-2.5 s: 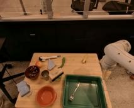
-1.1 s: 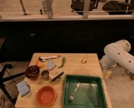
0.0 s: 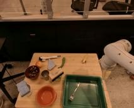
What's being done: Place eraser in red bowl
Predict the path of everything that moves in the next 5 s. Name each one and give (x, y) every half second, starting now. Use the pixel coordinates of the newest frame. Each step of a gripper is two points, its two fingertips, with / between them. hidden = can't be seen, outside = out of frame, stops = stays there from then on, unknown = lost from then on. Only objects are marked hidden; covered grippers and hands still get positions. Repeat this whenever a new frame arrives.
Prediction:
robot's right gripper: (103, 79)/(99, 63) (91, 79)/(84, 63) (76, 80)/(67, 66) (67, 81)/(57, 69) (67, 81)/(57, 69) (63, 77)/(54, 65) (60, 77)/(50, 66) (58, 78)/(49, 67) (59, 78)/(50, 68) (61, 78)/(53, 68) (60, 77)/(53, 69)

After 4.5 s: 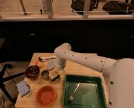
white and black eraser: (56, 75) (56, 75) (55, 74) (54, 74) (51, 74) (45, 79) (41, 84) (42, 84) (43, 88) (43, 91) (42, 92)
robot's right gripper: (61, 78)/(53, 68) (60, 77)/(53, 69) (58, 74)/(56, 72) (57, 72)/(56, 71) (53, 72)/(52, 71) (47, 75)/(46, 75) (43, 80)/(42, 79) (43, 80)/(42, 79) (45, 84)/(44, 83) (44, 87)/(43, 86) (44, 88)/(43, 88)

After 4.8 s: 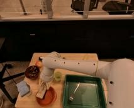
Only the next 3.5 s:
white and black eraser: (42, 91) (43, 93) (43, 94) (44, 95) stops
robot's right gripper: (44, 88)/(43, 87) (44, 89)/(43, 89) (45, 91)/(44, 91) (45, 91)/(44, 91) (45, 91)/(44, 91) (46, 92)/(43, 91) (50, 93)/(39, 90) (52, 93)/(37, 89)

